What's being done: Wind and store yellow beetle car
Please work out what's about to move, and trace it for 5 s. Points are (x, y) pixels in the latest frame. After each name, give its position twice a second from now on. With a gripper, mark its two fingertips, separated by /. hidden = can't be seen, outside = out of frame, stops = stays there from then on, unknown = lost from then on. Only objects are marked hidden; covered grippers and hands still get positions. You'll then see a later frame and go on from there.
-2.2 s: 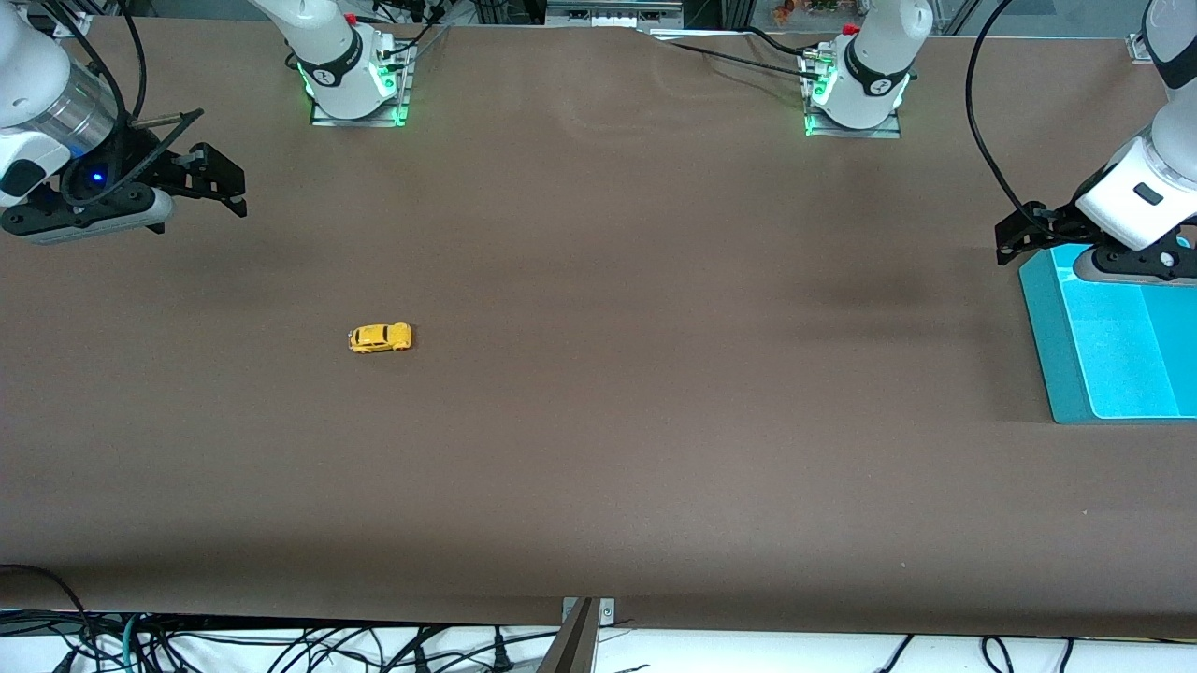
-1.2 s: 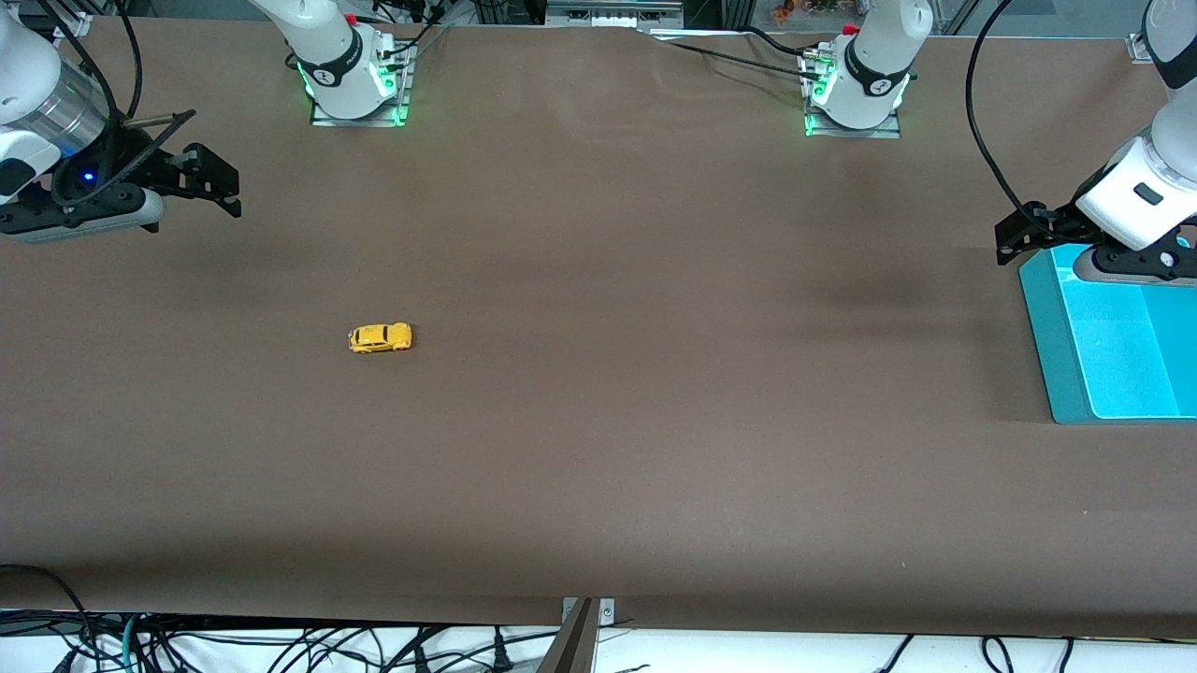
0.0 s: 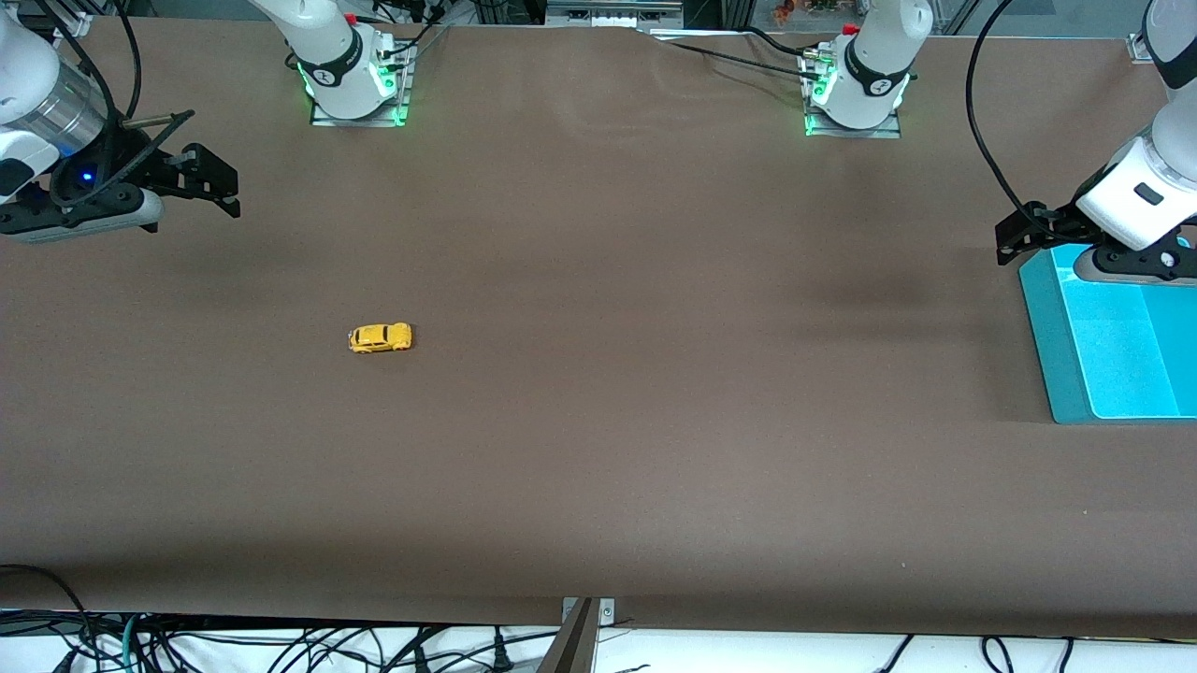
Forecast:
yellow beetle toy car: (381, 338) (381, 338) (381, 338) (381, 338) (381, 338) (381, 338) (381, 337) (380, 337) (363, 338) (340, 340) (306, 341)
robot's right gripper: (158, 225)/(233, 211) (159, 223)/(234, 209) (219, 257)/(283, 231) (288, 339)/(325, 292) (366, 366)/(379, 316) (383, 355)/(388, 309) (373, 353)/(376, 321) (374, 349)/(376, 327) (360, 351)/(362, 329) (334, 353)/(335, 331) (299, 355)/(300, 333)

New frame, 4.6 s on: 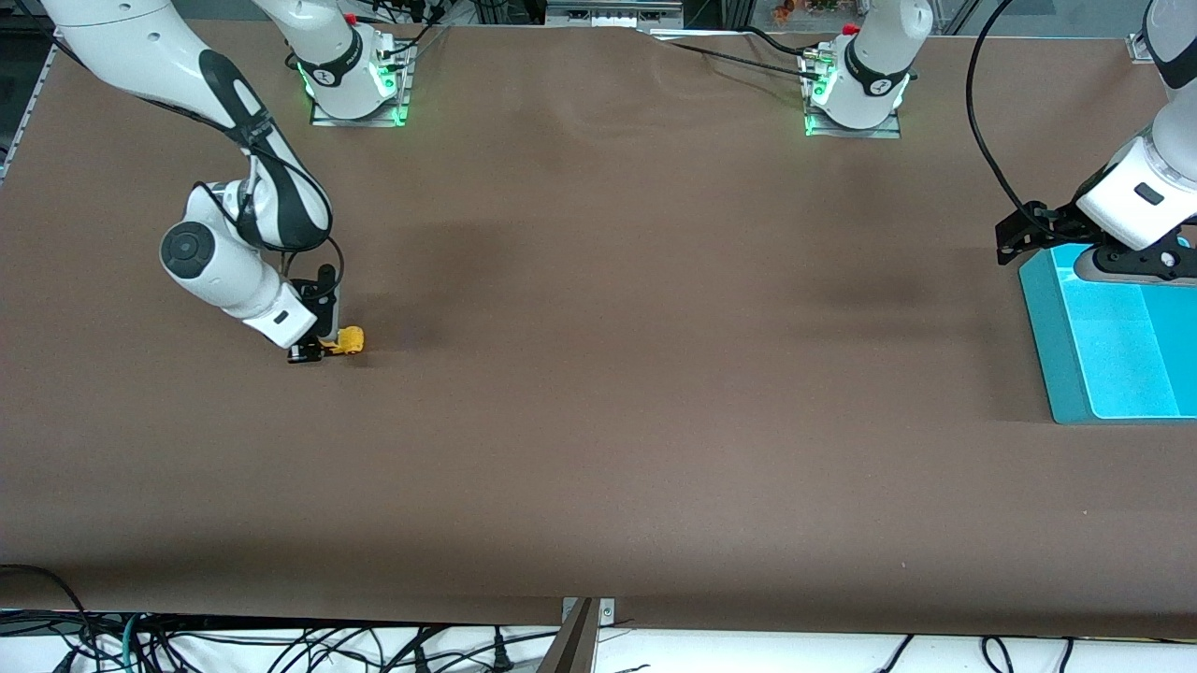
yellow beetle toy car: (333, 340) (297, 341) (263, 342) (259, 342) (341, 345) (568, 360) (796, 375) (995, 389) (1013, 389) stops
robot's left gripper: (1003, 257)/(1079, 261) (1003, 257)/(1079, 261) (1003, 257)/(1079, 261) (1003, 257)/(1079, 261) (1003, 257)/(1079, 261) (1003, 257)/(1079, 261) (1003, 257)/(1079, 261) (1003, 257)/(1079, 261) (1002, 257)/(1078, 261) (993, 271)/(1067, 277) (1006, 270)/(1077, 293)
robot's right gripper: (324, 354)/(326, 332) (289, 355)/(290, 334) (254, 356)/(256, 335) (245, 356)/(248, 333) (249, 377)/(254, 329) (236, 382)/(253, 329) (196, 338)/(236, 283) (139, 283)/(202, 241) (108, 232)/(182, 211) (109, 204)/(184, 189) (108, 200)/(184, 188)

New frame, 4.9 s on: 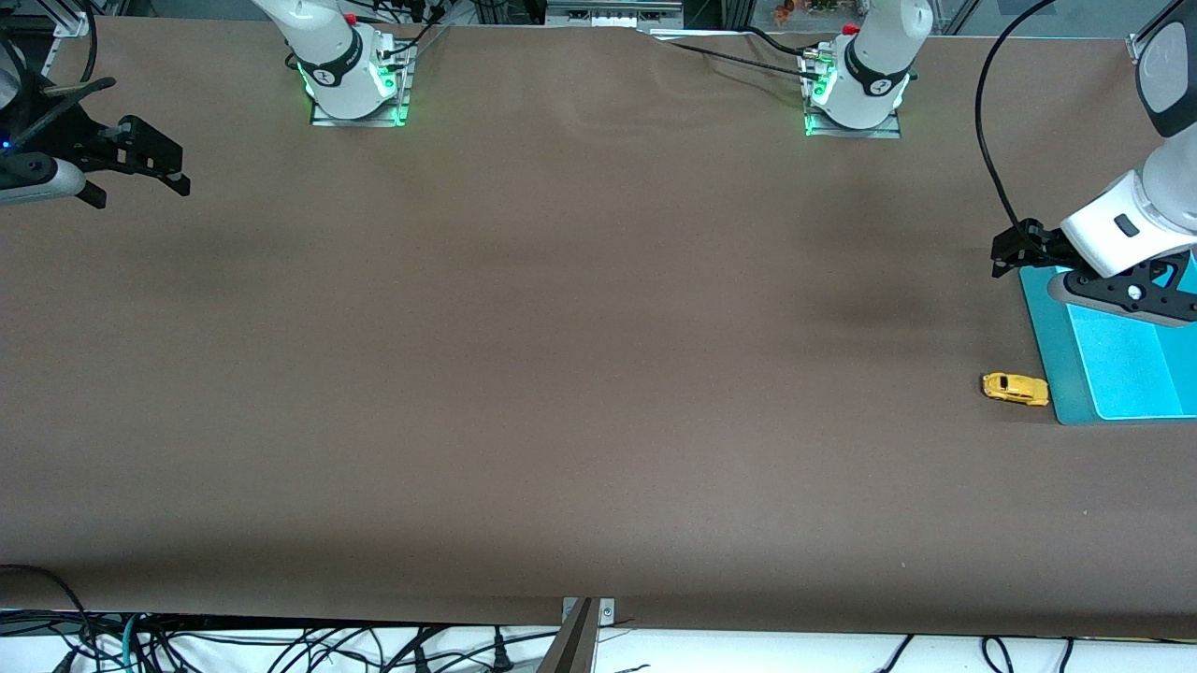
yellow beetle toy car: (1016, 389) (1016, 389) (1016, 389) (1016, 389) (1016, 389) (1016, 389) (1016, 389) (1016, 389) (1013, 390) (1032, 372) (1093, 324)
robot's left gripper: (999, 270)/(1071, 287) (1029, 271)/(1087, 312) (1039, 287)/(1076, 339) (1041, 334)/(1054, 388) (1023, 356)/(1024, 407) (1014, 358)/(1015, 406) (1018, 364)/(1018, 411) (1011, 377)/(1010, 403) (1006, 382)/(1004, 407) (1028, 361)/(1028, 388) (1090, 313)/(1089, 341)
robot's right gripper: (107, 201)/(184, 189) (106, 197)/(183, 186) (100, 196)/(178, 186) (81, 195)/(164, 187) stops

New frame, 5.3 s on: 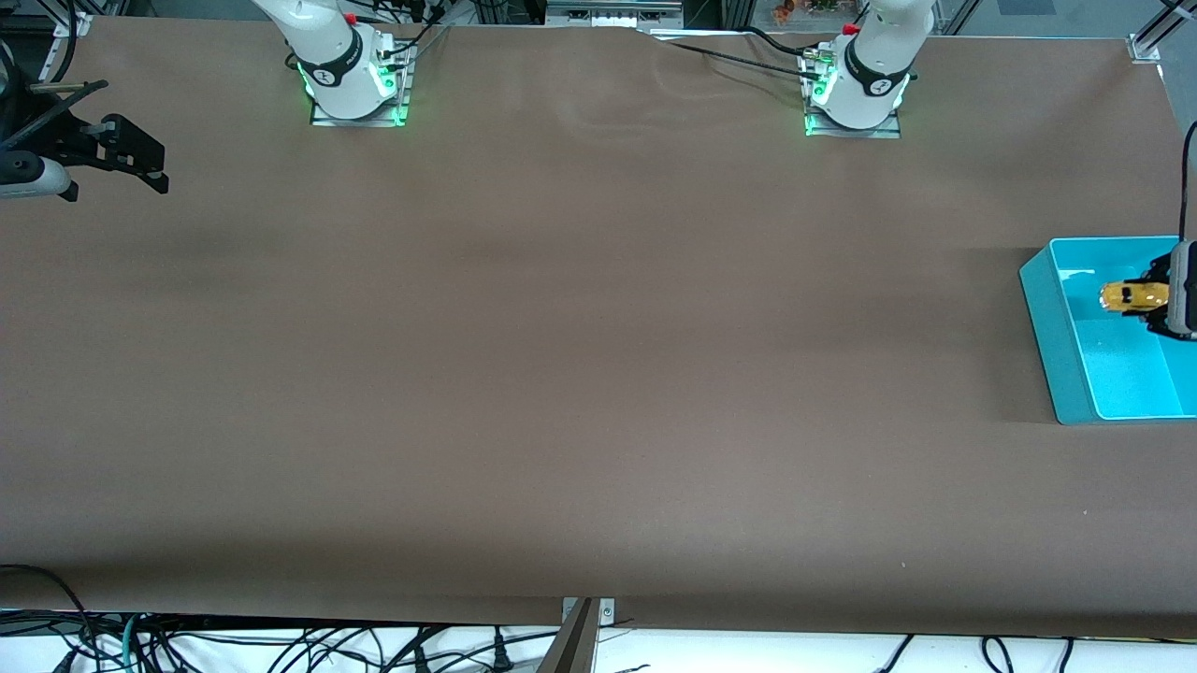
yellow beetle toy car: (1135, 297) (1121, 288) (1099, 292) (1092, 292) (1092, 292) (1092, 292) (1092, 292) hidden hidden hidden (1092, 292)
robot's left gripper: (1127, 287)/(1126, 314) (1114, 278)/(1112, 303) (1096, 279)/(1094, 307) (1120, 263)/(1116, 311) (1157, 249)/(1165, 305) (1082, 272)/(1105, 325) (1022, 274)/(1065, 320) (971, 272)/(1045, 295) (989, 260)/(1063, 271) (995, 252)/(1068, 259) (989, 249)/(1062, 253)

